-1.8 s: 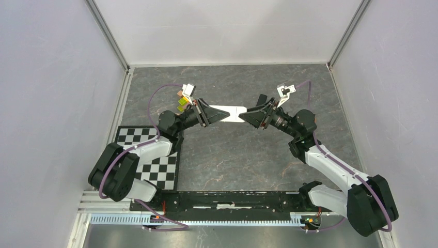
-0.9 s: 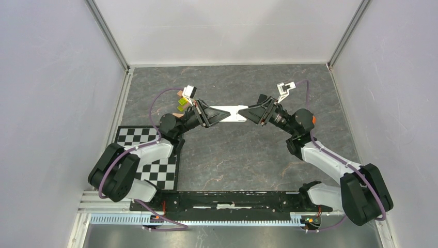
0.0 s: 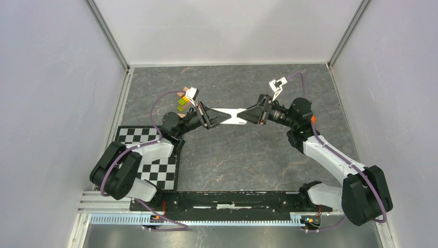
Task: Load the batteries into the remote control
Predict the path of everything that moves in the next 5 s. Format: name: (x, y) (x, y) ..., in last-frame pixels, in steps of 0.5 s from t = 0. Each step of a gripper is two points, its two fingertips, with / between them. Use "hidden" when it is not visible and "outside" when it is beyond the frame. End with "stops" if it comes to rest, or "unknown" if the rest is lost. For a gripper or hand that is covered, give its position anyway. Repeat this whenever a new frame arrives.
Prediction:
robot's left gripper: (231, 115)/(231, 115) (231, 115)/(231, 115) (228, 114)/(228, 113) (223, 113)/(223, 112) (223, 114)/(223, 113) (224, 112)/(224, 111) stops
robot's right gripper: (238, 115)/(239, 113) (237, 116)/(241, 113) (244, 107)/(251, 104) (293, 98)/(314, 100) (274, 100)/(290, 98) (245, 110)/(249, 111) (239, 102)/(240, 103) (237, 103)/(239, 104) (236, 105)/(239, 106) (237, 109)/(238, 109) (238, 109)/(238, 109)

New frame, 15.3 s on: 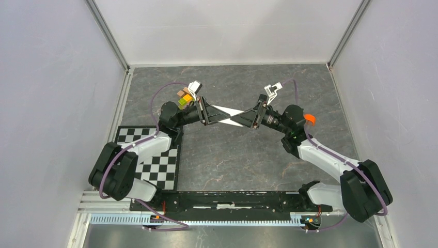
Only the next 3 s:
white remote control: (228, 116) (233, 118) (236, 120) (237, 125) stops
robot's left gripper: (231, 116)/(230, 115) (234, 117)/(234, 117) (239, 121)/(240, 120) (235, 125)/(245, 119) (213, 126)/(228, 122) (193, 126)/(210, 122) (154, 110)/(171, 111)
robot's right gripper: (231, 117)/(234, 116) (247, 116)/(254, 112) (261, 116)/(275, 117) (265, 117)/(281, 119) (272, 113)/(289, 115) (280, 113)/(300, 115) (327, 110)/(351, 119)

